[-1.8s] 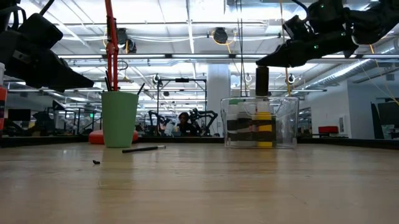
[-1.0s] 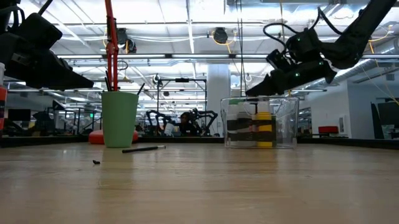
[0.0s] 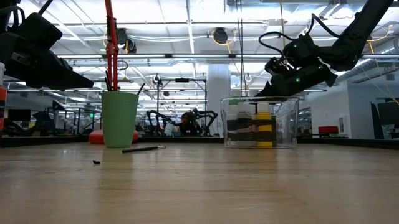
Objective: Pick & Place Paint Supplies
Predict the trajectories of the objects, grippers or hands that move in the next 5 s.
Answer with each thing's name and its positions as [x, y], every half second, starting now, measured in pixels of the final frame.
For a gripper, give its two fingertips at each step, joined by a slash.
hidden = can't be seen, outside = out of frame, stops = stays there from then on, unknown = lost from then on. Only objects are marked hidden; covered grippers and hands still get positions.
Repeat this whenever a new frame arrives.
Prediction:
red paint bottle: [1, 106] [1, 106] [1, 106] [1, 106] [1, 106] [1, 106] [1, 106] [1, 106] [1, 105] [2, 105] [111, 54]
robot's left gripper: [93, 82]/[93, 82] [93, 82]/[93, 81] [94, 78]/[94, 78] [100, 81]/[100, 81] [99, 61]/[99, 61] [45, 44]/[44, 44] [31, 8]/[26, 5] [22, 40]/outside [14, 89]/outside outside [88, 45]/[80, 36]
robot's right gripper: [250, 98]/[251, 99] [249, 95]/[251, 96] [288, 12]/[283, 16] [298, 38]/[298, 38] [300, 41]/[300, 41] [302, 53]/[302, 53] [308, 51]/[308, 51] stops

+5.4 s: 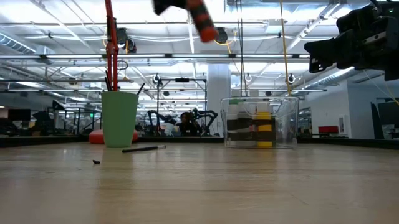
red paint bottle: [199, 14] [226, 71] [230, 96] [233, 123] [226, 124] stops
clear plastic bin: [260, 123] [260, 123] [260, 123] [260, 123] [252, 123] stops
robot's left gripper: [197, 8]/[198, 2] [230, 69]/[233, 67] [230, 85]/[233, 83] [232, 111]/[235, 110] [216, 86]/[222, 81] [142, 13]/outside [9, 41]/outside [20, 30]/outside outside outside [15, 69]/outside

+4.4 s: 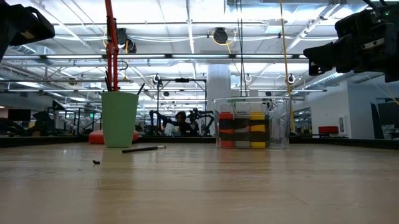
green paint bottle: hidden hidden [122, 48] [227, 42] [260, 73] [264, 86] [269, 114] [270, 124] stops
robot's left gripper: outside outside [148, 17]/[145, 10] [226, 17]/[227, 12] [263, 64]/[266, 61] [263, 69]/[266, 67] [267, 98]/[270, 97] [259, 79]/[266, 71] [186, 11]/[189, 4] [130, 12]/[128, 4] [63, 5]/[61, 4]

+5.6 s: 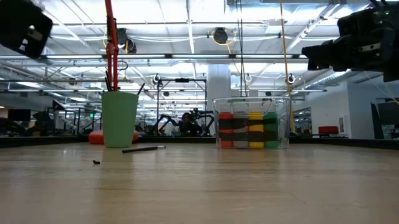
orange paint bottle: hidden hidden hidden [27, 96] [150, 62] [232, 39] [233, 70] [235, 97] [235, 105] [236, 109] [236, 109]
robot's left gripper: [30, 3]/outside [25, 70]/outside [46, 77]/outside [15, 56]/outside [180, 26]/[172, 12] [244, 11]/[244, 5] [241, 48]/[243, 45] [240, 81]/[243, 80] [238, 98]/[241, 97] [238, 103]/[244, 101] [211, 45]/[213, 36]

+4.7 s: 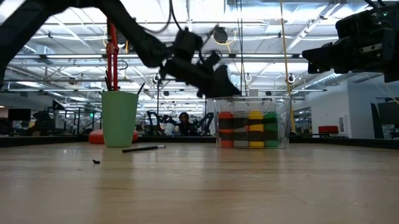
black paintbrush: [144, 149] [144, 149] [144, 149] [144, 149] [144, 149] [144, 149] [153, 149] [163, 133] [172, 53] [169, 12] [150, 20]
robot's left gripper: [236, 95]/[243, 91] [167, 22]/[167, 17] [120, 38]/[120, 38] [120, 64]/[120, 64] [130, 121]/[130, 121] [140, 151]/[145, 152] [137, 159]/[140, 161] [135, 155]/[135, 155] [147, 49]/[147, 49] [153, 3]/[153, 3] [143, 10]/[143, 10]
robot's right gripper: [307, 61]/[306, 61] [307, 62]/[306, 62] [306, 63]/[306, 63] [299, 71]/[299, 71] [299, 68]/[299, 68] [299, 61]/[298, 61] stops

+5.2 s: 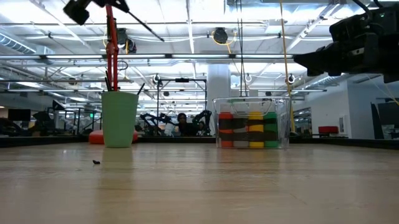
black paintbrush: [142, 24] [124, 49] [113, 70] [113, 83] [114, 95] [114, 106] [113, 110] stops
robot's left gripper: [128, 12]/[128, 12] [109, 38]/[109, 38] [101, 51]/[101, 51] [103, 60]/[103, 60] [106, 68]/[106, 68] [105, 72]/[98, 74] [115, 37]/[109, 42] outside outside [129, 5]/[129, 5] [112, 33]/[112, 33]
robot's right gripper: [298, 66]/[298, 66] [298, 67]/[298, 67] [302, 66]/[301, 66] [302, 63]/[302, 63] [302, 63]/[302, 63] [302, 63]/[302, 63] [302, 63]/[302, 63] [302, 60]/[302, 60] [302, 61]/[302, 61] [301, 62]/[301, 62] [308, 52]/[308, 52]

